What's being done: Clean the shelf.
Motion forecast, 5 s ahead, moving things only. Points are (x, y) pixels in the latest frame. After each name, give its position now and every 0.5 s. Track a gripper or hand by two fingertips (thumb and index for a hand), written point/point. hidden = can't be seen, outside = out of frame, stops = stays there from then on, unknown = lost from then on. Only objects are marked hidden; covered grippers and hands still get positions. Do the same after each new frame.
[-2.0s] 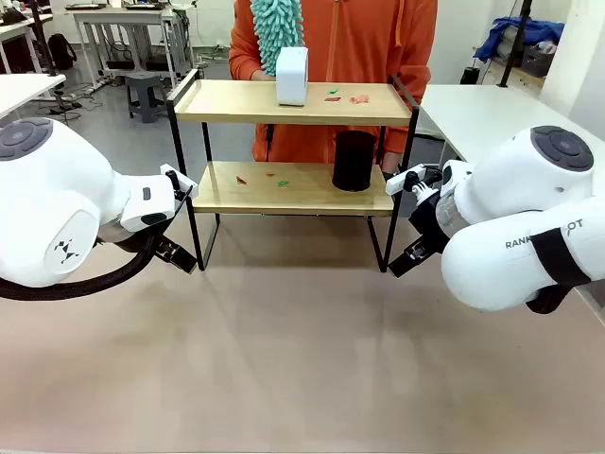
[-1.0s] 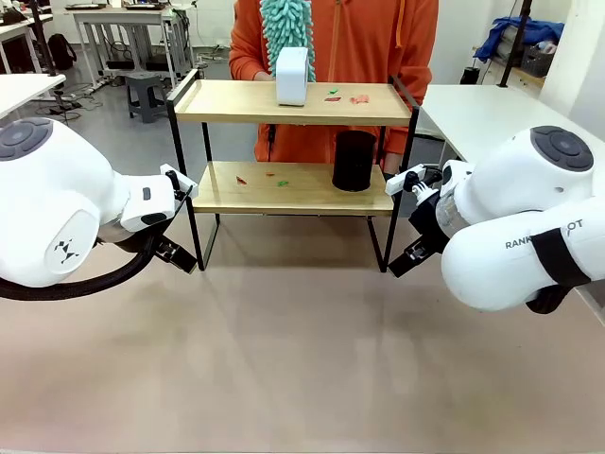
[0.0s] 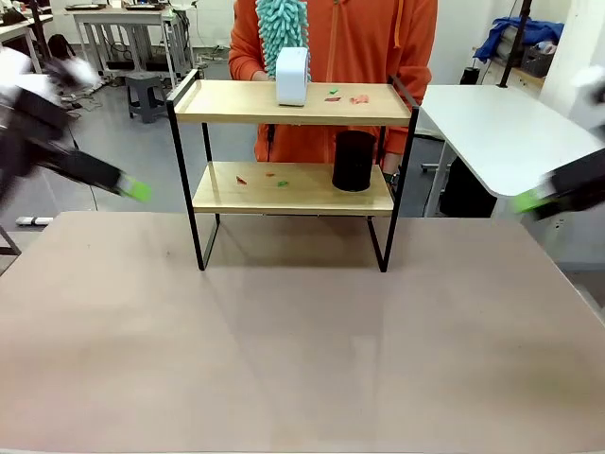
teal microfiber duster: (282, 19) (269, 19) (182, 32) (145, 89) (135, 101) (132, 102) (132, 102) (134, 98) (137, 95) (114, 91) (53, 87)
hand on the left: (282, 76)/(288, 83) (271, 74)/(276, 82) (228, 68)/(220, 79) (186, 66)/(184, 83) (178, 67)/(176, 84) (178, 69)/(175, 85) (178, 68)/(174, 84) (178, 63)/(173, 79) (178, 59)/(171, 75) (180, 75)/(178, 93) (206, 142)/(201, 155)
robot's left gripper: (144, 202)/(126, 196) outside outside outside outside/(0, 140) (75, 87)/(84, 132) (101, 88)/(108, 134) (112, 106)/(113, 116) (115, 107)/(117, 117) (114, 109)/(115, 115) (43, 115)/(45, 120)
robot's right gripper: (538, 218)/(521, 205) outside outside outside stops

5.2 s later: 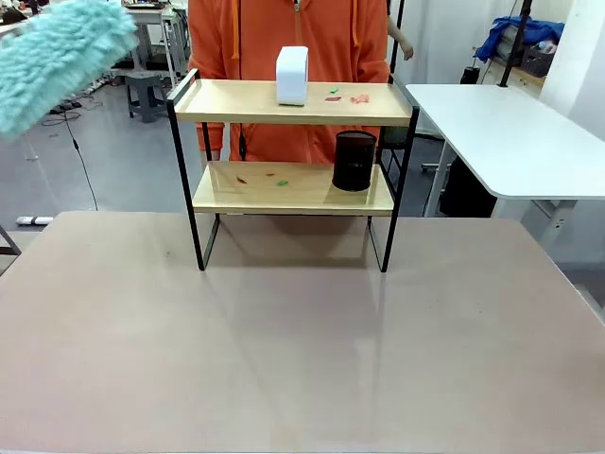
teal microfiber duster: (28, 85) (19, 207) (14, 169) (13, 168) (15, 174) (55, 213) (126, 256) (134, 249) (159, 213) (181, 190) (187, 190)
black cylindrical cup: (354, 161) (354, 161) (353, 161) (342, 126) (321, 48) (308, 22) (305, 26) (309, 21) (312, 21) (336, 17) (369, 15)
hand on the left: (216, 168)/(210, 180) outside (219, 167)/(213, 179) (227, 164)/(220, 177) (229, 164)/(223, 176) (229, 166)/(222, 178) outside (223, 169)/(217, 180) (226, 164)/(219, 176) outside (265, 164)/(258, 175)
hand on the right: outside outside (325, 155)/(362, 149) (324, 121)/(360, 120) (313, 46)/(333, 37) (300, 24)/(319, 10) (298, 32)/(316, 18) (301, 25)/(320, 12) (303, 25)/(323, 11) (328, 20)/(349, 6) (361, 17)/(383, 4)
robot's left gripper: outside outside outside outside outside outside (60, 295)/(58, 294) (45, 296)/(44, 294) (117, 251)/(113, 251) (160, 224)/(154, 224) (171, 232)/(164, 232)

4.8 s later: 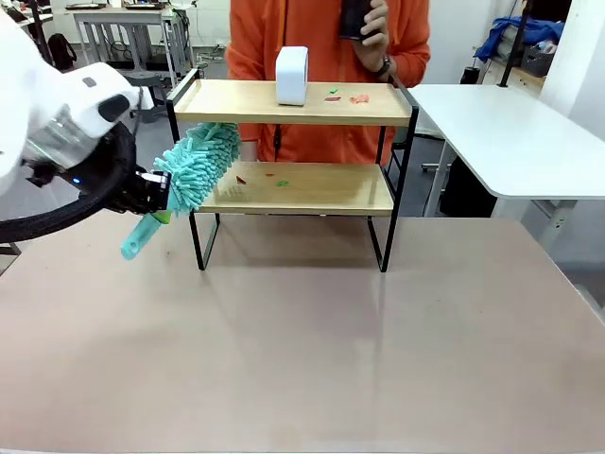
teal microfiber duster: (182, 185) (195, 196) (222, 197) (256, 216) (244, 271) (180, 278) (67, 200) (3, 123) (10, 150) (5, 142) (6, 142)
black cylindrical cup: (357, 13) (387, 17) (377, 13) (369, 10) (369, 12) (369, 16) (367, 20) (360, 23) (349, 80) (345, 155) (347, 160)
white rounded box-shaped device: (292, 76) (292, 76) (292, 76) (292, 76) (292, 76) (292, 76) (292, 76) (292, 76) (292, 76) (292, 76) (292, 61)
red paper scrap: (241, 180) (241, 180) (263, 182) hidden hidden hidden (352, 291) stops
orange paper scrap: (269, 174) (269, 174) (276, 173) (322, 212) (364, 313) (387, 380) stops
green paper scrap: (283, 184) (283, 184) (283, 184) hidden hidden hidden (336, 300) stops
hand on the left: (253, 165)/(247, 176) (282, 163)/(275, 174) (275, 161)/(268, 172) (270, 162)/(264, 174) (271, 163)/(264, 174) (272, 163)/(266, 174) outside (271, 164)/(265, 175) (270, 163)/(263, 175) stops
hand on the right: (350, 15)/(372, 2) (379, 20)/(401, 8) (370, 17)/(390, 4) (362, 12)/(382, 1) (361, 14)/(382, 2) (361, 18)/(382, 6) (359, 21)/(378, 10) (352, 24)/(370, 12) (339, 75)/(360, 70) (333, 113)/(350, 110) (325, 60)/(321, 54)
robot's left gripper: (167, 222)/(160, 222) (181, 232)/(174, 232) (205, 232)/(198, 232) (230, 249)/(225, 247) (182, 313)/(182, 309) (125, 311)/(128, 308) outside outside outside outside outside

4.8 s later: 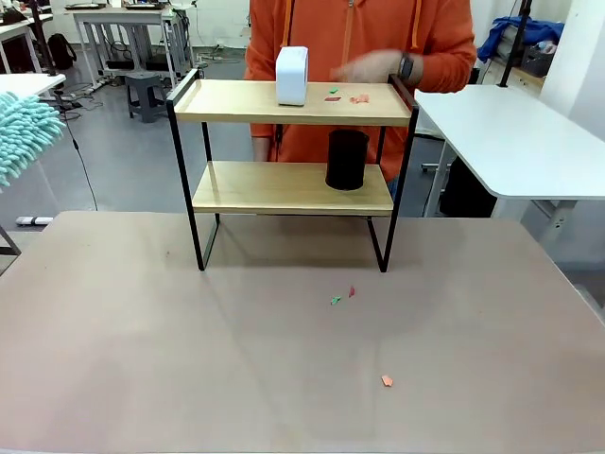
teal microfiber duster: (6, 142) (6, 142) (12, 125) (44, 80) (147, 28) (112, 23) (189, 52) (253, 78) (261, 99) (268, 119) (230, 119)
white rounded box-shaped device: (292, 76) (291, 38) (297, 14) (308, 12) (301, 13) (302, 8) (319, 3) (333, 3) (341, 2) (349, 2) (353, 2)
green paper scrap: (334, 91) (334, 91) (334, 91) (334, 91) (334, 91) (334, 91) (334, 91) (334, 91) (359, 151) (385, 210) (389, 297)
red paper scrap: (333, 99) (333, 99) (333, 99) (333, 99) (333, 99) (333, 99) (333, 99) (333, 99) (352, 163) (371, 227) (393, 319)
orange paper scrap: (359, 98) (359, 98) (359, 98) (359, 98) (359, 98) (359, 98) (359, 98) (359, 98) (359, 186) (359, 274) (357, 287)
hand on the left: (267, 163)/(260, 174) (264, 163)/(258, 174) (256, 164)/(249, 176) (241, 168)/(234, 179) (234, 169)/(228, 181) (233, 169)/(226, 181) (239, 167)/(233, 179) (256, 166)/(250, 177) (260, 165)/(253, 176) (263, 165)/(256, 176) outside
hand on the right: (337, 76)/(332, 70) (309, 35)/(304, 29) (304, 12)/(292, 5) (325, 15)/(300, 6) (318, 17)/(290, 8) (320, 14)/(293, 3) (336, 8)/(313, 0) (351, 4)/(329, 0) (359, 5)/(338, 0) (368, 6)/(346, 0) (372, 6)/(351, 0)
robot's left gripper: outside outside outside outside (111, 57)/(105, 62) (81, 48)/(76, 53) (167, 78)/(160, 81) (230, 100)/(224, 102) (262, 117)/(256, 118) (242, 132)/(238, 133) (156, 130)/(156, 131)

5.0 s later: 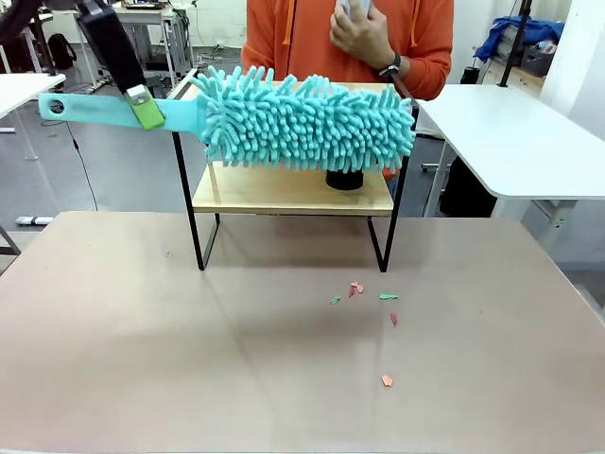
teal microfiber duster: (230, 119) (208, 53) (19, 33) (13, 58) (7, 82) (3, 102) (19, 38) (132, 95) (168, 135) (215, 173) (267, 202)
white rounded box-shaped device: (353, 2) hidden (356, 3) (335, 28) (315, 54) (298, 74) stops
hand on the right: (372, 6)/(351, 0) outside (375, 5)/(354, 0) (350, 16)/(340, 26) (325, 27)/(325, 52) (318, 25)/(326, 55) (382, 170)/(386, 184) (402, 207)/(405, 221) (400, 209)/(403, 223) (399, 210)/(402, 224) outside
robot's left gripper: (156, 130)/(156, 131) (128, 82)/(128, 84) outside (9, 150)/(4, 155) outside outside outside (36, 146)/(39, 149) (30, 152)/(33, 156) (101, 221)/(106, 222) (140, 211)/(145, 212)
robot's right gripper: outside outside outside outside outside outside outside (560, 135)/(591, 88) (561, 131)/(591, 84) (461, 138)/(477, 97) (395, 186)/(415, 149)

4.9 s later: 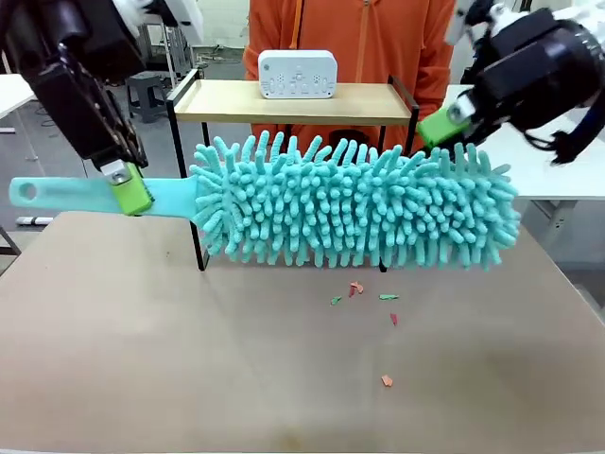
teal microfiber duster: (268, 201) (266, 204) (265, 206) (264, 207) (286, 195) (347, 153) (508, 43) (573, 146) (580, 181) (578, 187) (576, 187)
hand on the right: outside outside outside outside outside outside (398, 210)/(401, 224) (398, 208)/(401, 223) (487, 178)/(470, 198) (569, 148)/(536, 170) (542, 150)/(522, 158)
robot's left gripper: (137, 213)/(142, 214) (141, 212)/(146, 214) (134, 215)/(139, 216) (133, 214)/(139, 216) (125, 183)/(154, 196) (47, 98)/(58, 132) outside outside/(12, 122) outside stops
robot's right gripper: (404, 170)/(421, 131) (399, 221)/(426, 198) (404, 229)/(406, 227) (402, 228)/(409, 224) (405, 227)/(411, 223) (458, 187)/(465, 182) outside outside outside outside outside

